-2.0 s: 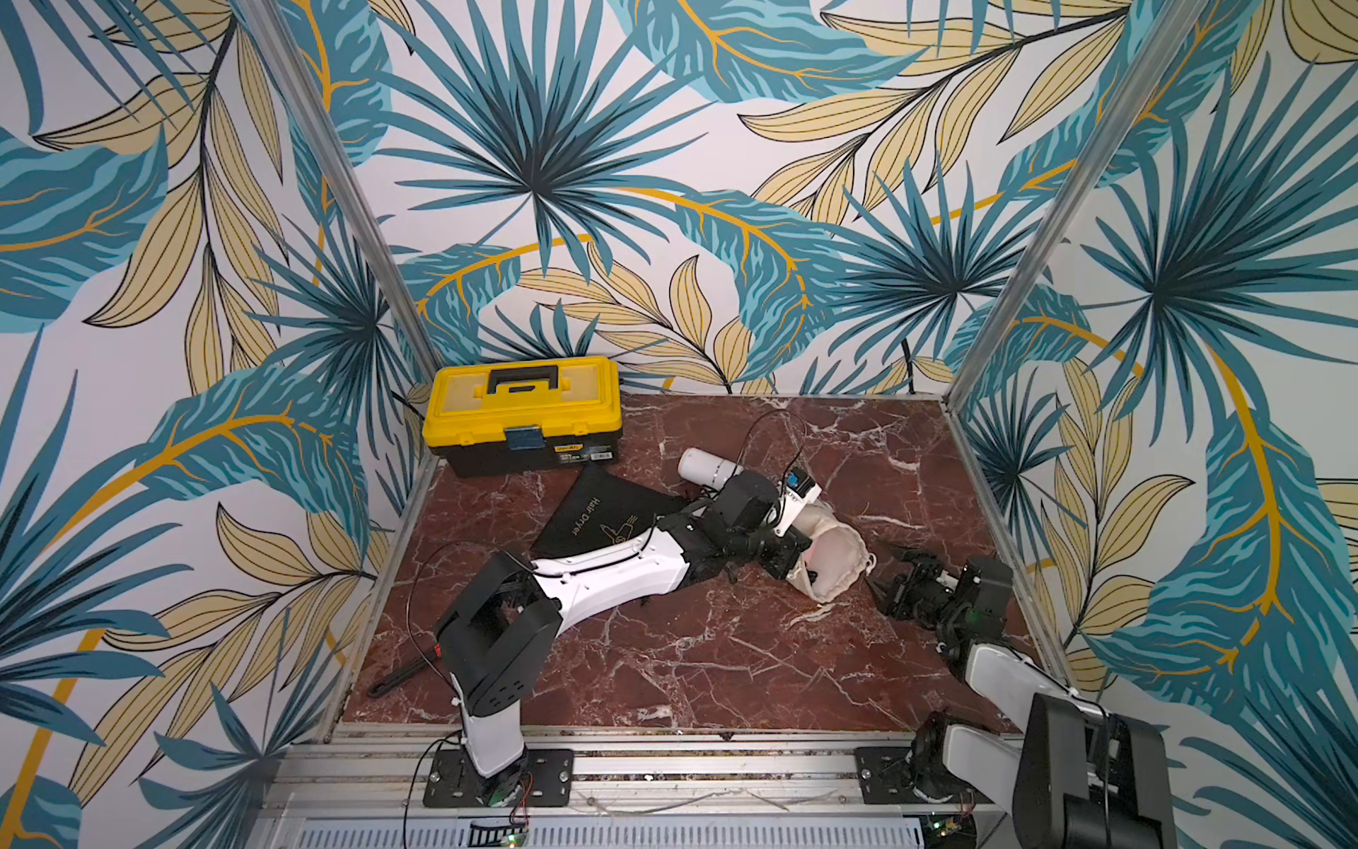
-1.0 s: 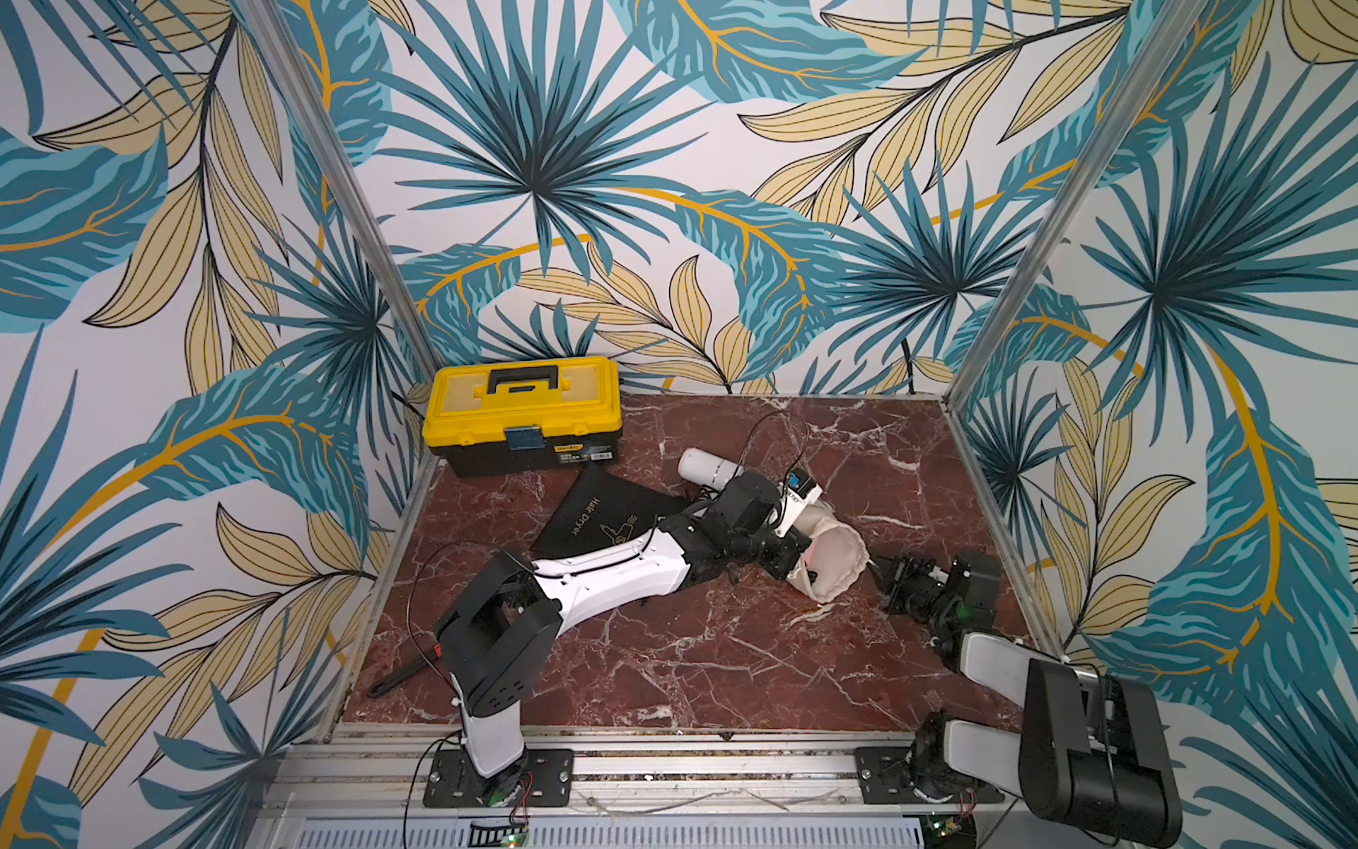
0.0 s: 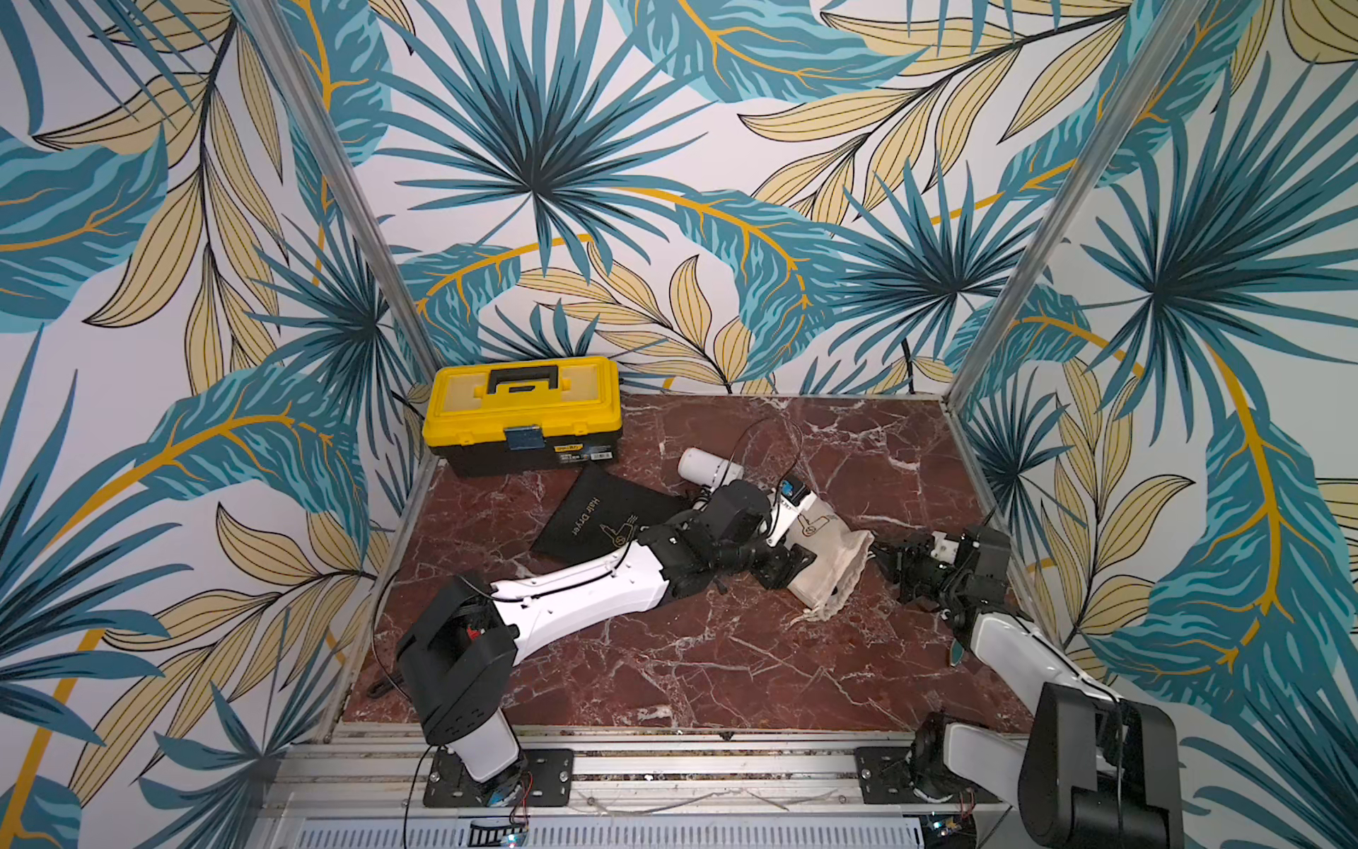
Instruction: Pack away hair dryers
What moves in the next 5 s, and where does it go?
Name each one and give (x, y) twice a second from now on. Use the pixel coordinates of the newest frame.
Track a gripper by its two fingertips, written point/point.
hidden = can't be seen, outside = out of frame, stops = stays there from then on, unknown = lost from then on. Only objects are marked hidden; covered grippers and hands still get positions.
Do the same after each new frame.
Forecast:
robot's left gripper: (789, 540)/(813, 563) (773, 629)/(788, 651) (786, 612)/(800, 631) (802, 612)/(813, 630) (810, 607)/(818, 621) (806, 609)/(815, 623) (803, 609)/(811, 623) (805, 617)/(805, 617) (800, 609)/(812, 626) (808, 606)/(815, 618) (814, 611)/(814, 611)

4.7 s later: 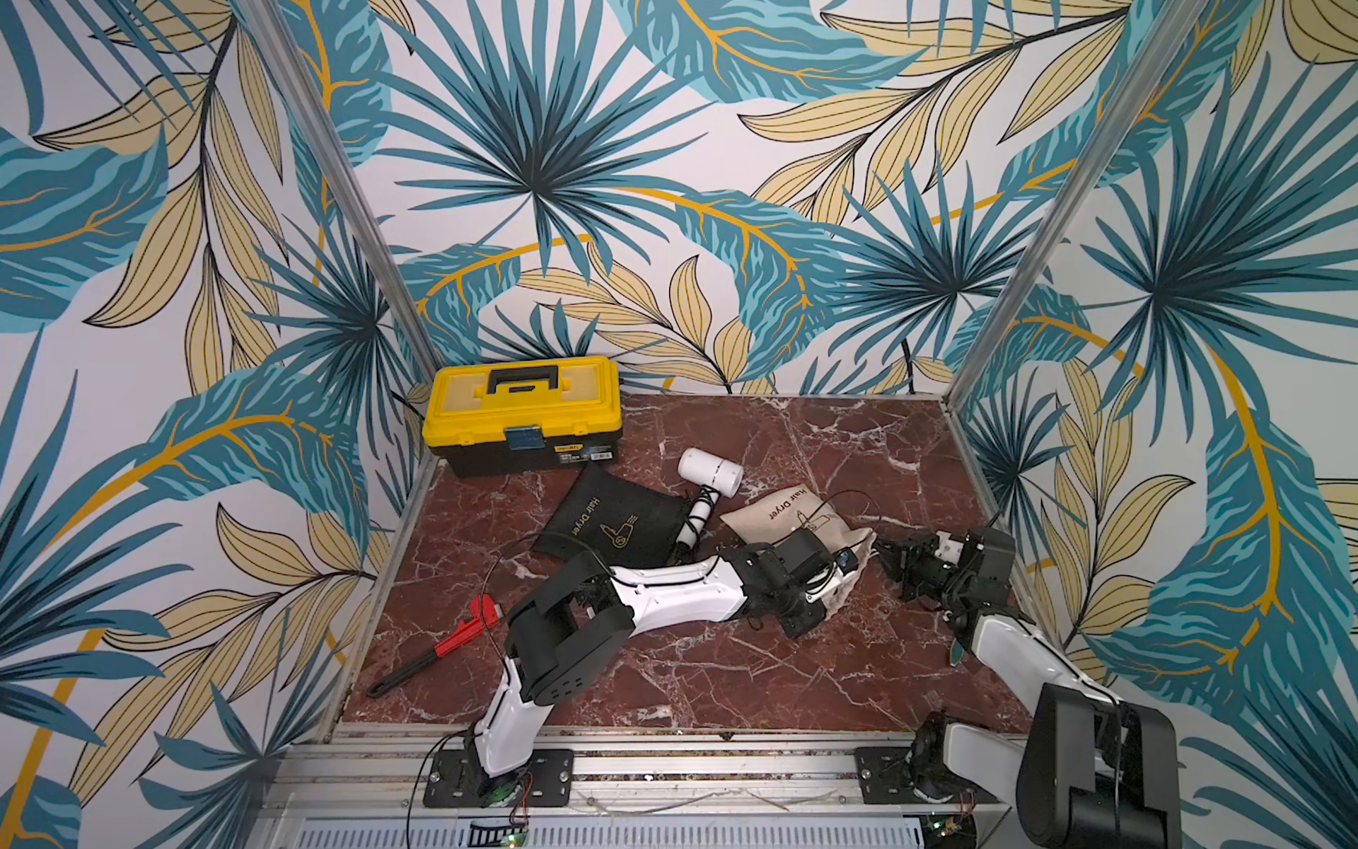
beige drawstring bag: (802, 545) (803, 545) (804, 544) (811, 541) (817, 533) (816, 524) (811, 522) (815, 520) (832, 508) (849, 497) (853, 493)
robot's left gripper: (811, 608)/(815, 614) (813, 612)/(813, 612) (784, 618)/(784, 618) (761, 604)/(761, 604) (728, 566)/(728, 567) (692, 531)/(692, 532) (657, 506)/(657, 506) (650, 508)/(650, 508) (710, 533)/(710, 534) (804, 572)/(804, 572) (822, 541)/(822, 541)
robot's right gripper: (871, 541)/(871, 541) (875, 541)/(875, 541) (887, 539)/(887, 539) (911, 531)/(911, 531) (950, 508)/(950, 508) (964, 502)/(964, 502) (970, 502)/(970, 502) (971, 500)/(971, 501) (934, 437)/(934, 437) (927, 372)/(927, 372) (927, 407)/(927, 407)

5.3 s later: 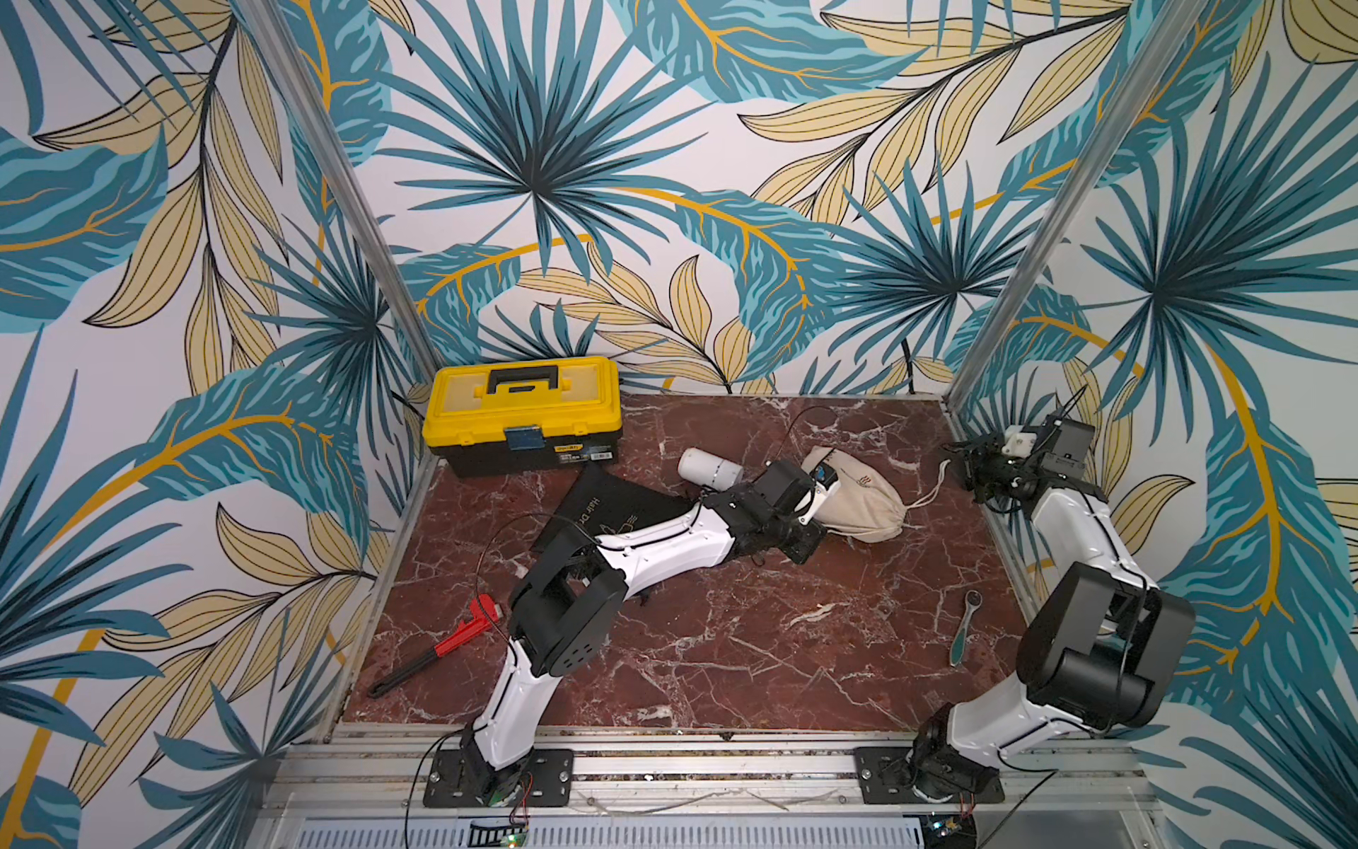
robot's left gripper: (818, 537)/(818, 537) (807, 550)/(844, 580) (699, 488)/(751, 503) (598, 511)/(649, 505) (595, 525)/(644, 517) stops
robot's right gripper: (939, 446)/(941, 456) (939, 450)/(949, 476) (855, 463)/(872, 479) (757, 512)/(778, 520) (706, 504)/(727, 512) (696, 507)/(718, 515) (695, 514)/(713, 519) (724, 522)/(734, 524) (712, 513)/(733, 519) (690, 507)/(713, 509) (692, 521)/(712, 521)

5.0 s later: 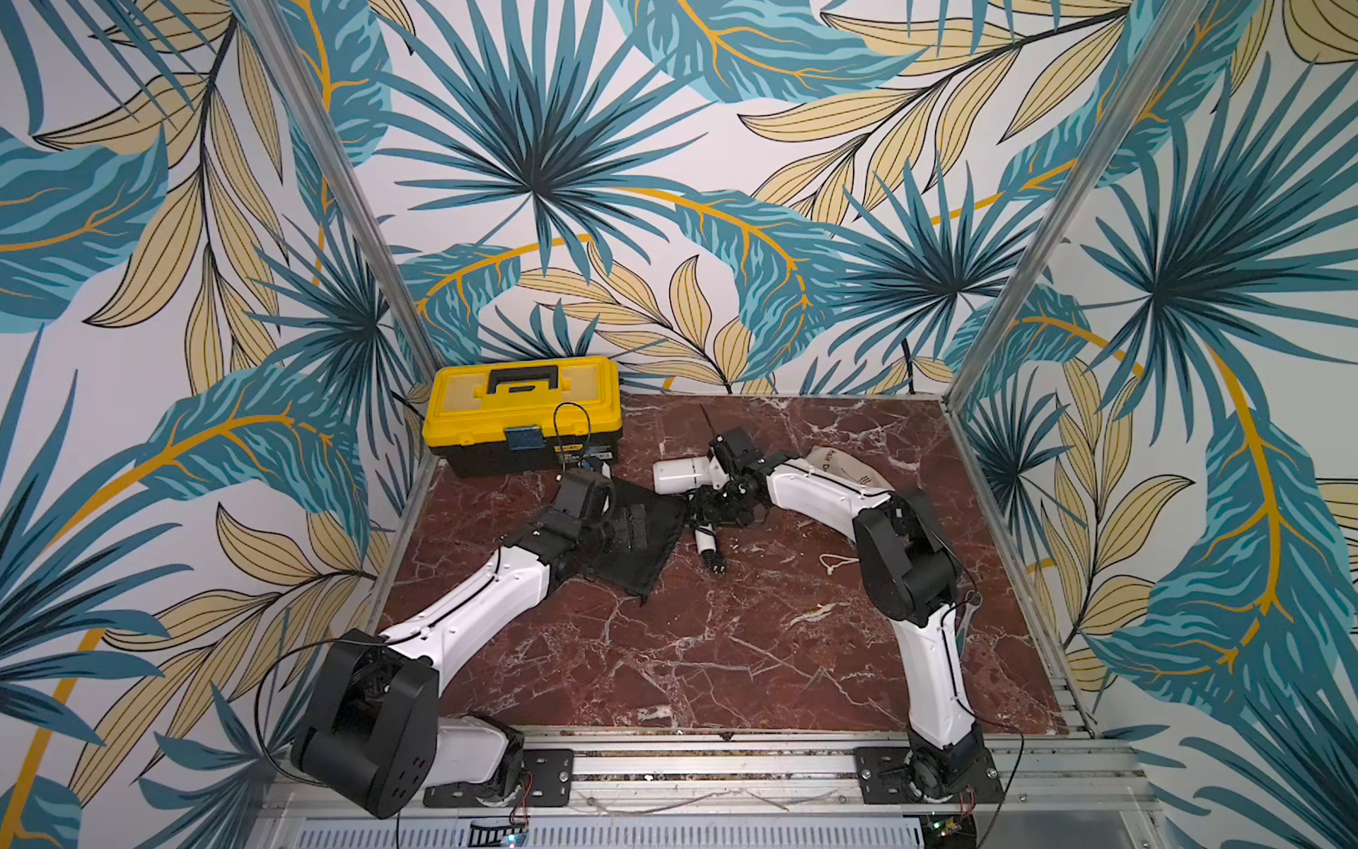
white hair dryer: (694, 499) (694, 499) (712, 481) (744, 520) (748, 529) (742, 523) (743, 522) (747, 526) (747, 501) (743, 478) (743, 461)
robot's left gripper: (598, 530)/(647, 523) (595, 530)/(644, 523) (597, 522)/(647, 518) (649, 501)/(687, 511) (698, 492)/(717, 502) (717, 502)/(725, 508) (724, 510)/(731, 514) (732, 513)/(740, 517) (735, 483)/(748, 489) (735, 462)/(755, 470) (735, 446)/(760, 455)
robot's right gripper: (691, 521)/(713, 521) (694, 520)/(709, 520) (717, 504)/(732, 500) (763, 559)/(777, 550) (763, 556)/(775, 543) (761, 549)/(772, 535) (761, 550)/(772, 535) (763, 554)/(775, 542) (757, 522)/(772, 515) (751, 493)/(765, 492) (749, 470)/(762, 472)

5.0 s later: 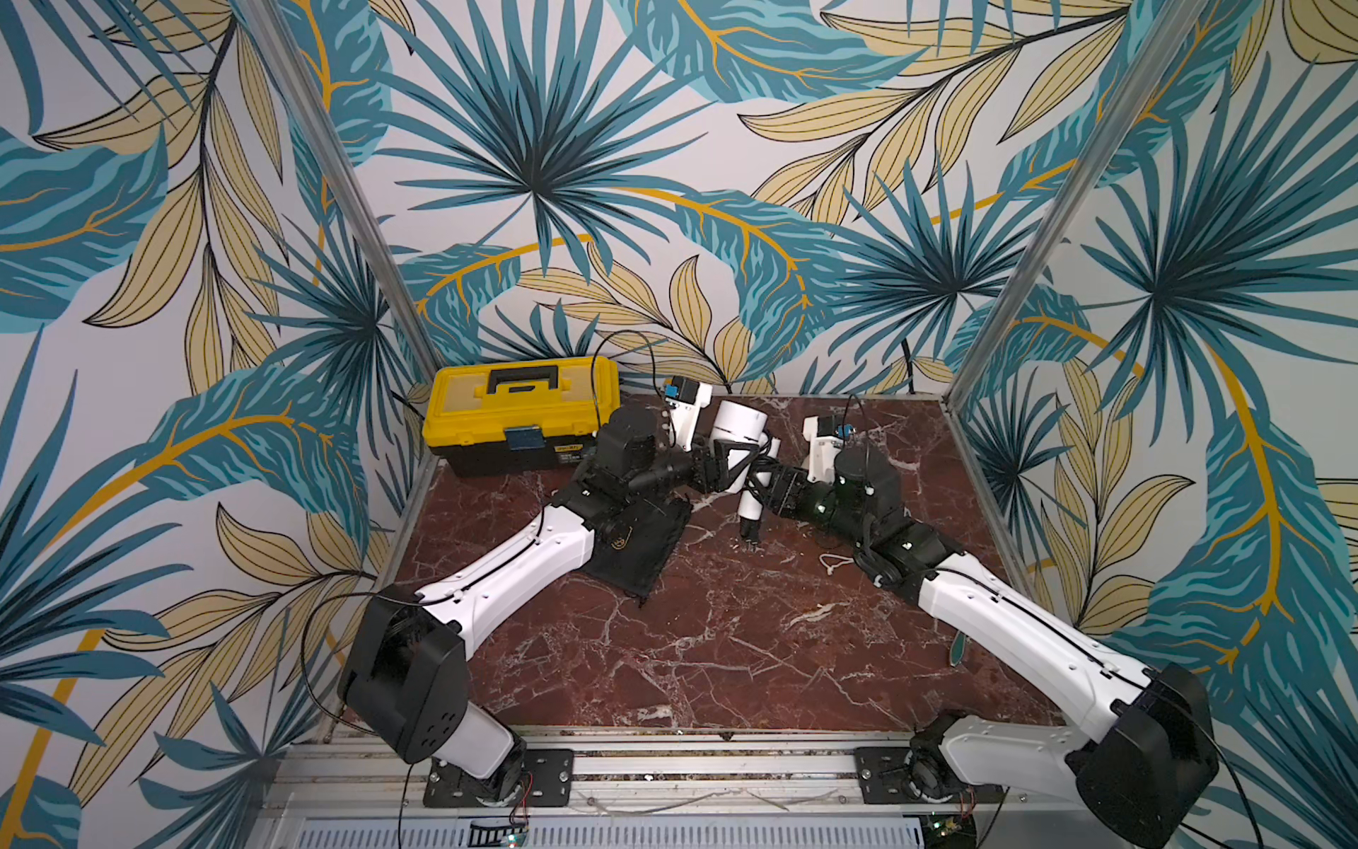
white hair dryer: (743, 461) (743, 461) (742, 464) (739, 471) (740, 480) (748, 494) (760, 518) (755, 541) (749, 531) (745, 520) (746, 509)
robot's left gripper: (735, 446)/(760, 455) (735, 445)/(761, 453) (733, 448)/(760, 456) (730, 453)/(758, 463) (725, 464)/(765, 483) (697, 470)/(741, 490) (634, 479)/(687, 489) (653, 526)/(700, 540) (707, 512)/(745, 522) (729, 507)/(753, 513) (730, 504)/(753, 510)
robot's right gripper: (749, 470)/(762, 472) (749, 467)/(762, 470) (747, 470)/(760, 473) (745, 477)/(758, 480) (753, 484)/(765, 484) (770, 502)/(785, 499) (778, 527)/(794, 525) (769, 547)/(785, 547) (763, 538)/(778, 537) (757, 528)/(771, 528) (759, 526)/(777, 525)

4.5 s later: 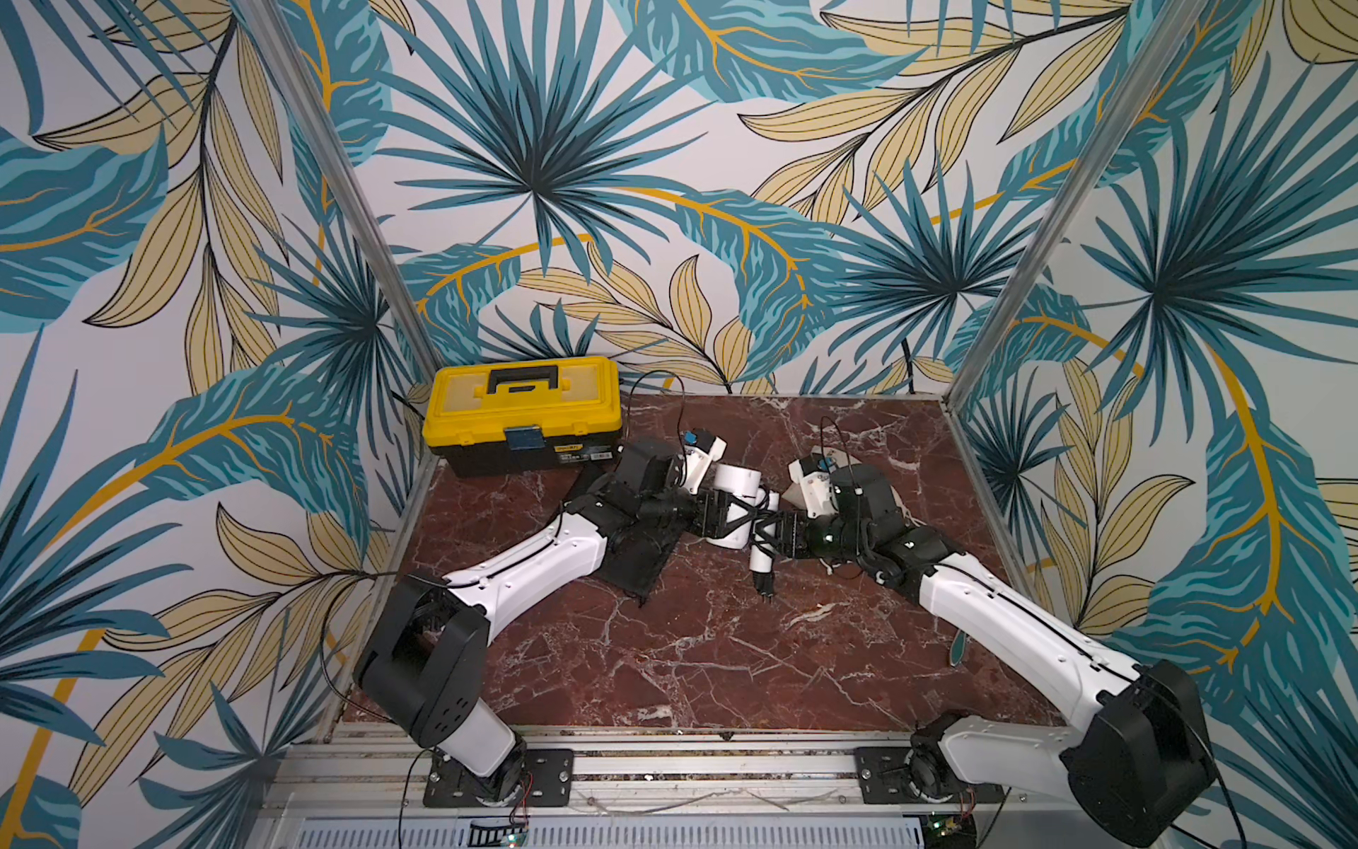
white hair dryer: (745, 520) (746, 509) (746, 499) (748, 490) (751, 486) (751, 486) (754, 486) (767, 484) (780, 493) (787, 514) (787, 524)
robot's left gripper: (729, 507)/(753, 513) (730, 504)/(753, 510) (723, 482)/(743, 486) (736, 476)/(751, 479) (740, 472)/(753, 475) (740, 472)/(753, 474) (741, 471)/(754, 473) (715, 465)/(737, 466) (632, 477)/(671, 470) (636, 546)/(665, 561) (641, 553)/(658, 563)
robot's right gripper: (757, 528)/(771, 528) (759, 526)/(777, 525) (789, 511)/(805, 509) (783, 492)/(784, 489) (784, 488)/(783, 485) (774, 493)/(774, 491) (774, 492)/(774, 490) (779, 496)/(779, 495) (803, 494)/(807, 496) (803, 515)/(809, 522) (803, 526)/(810, 534)

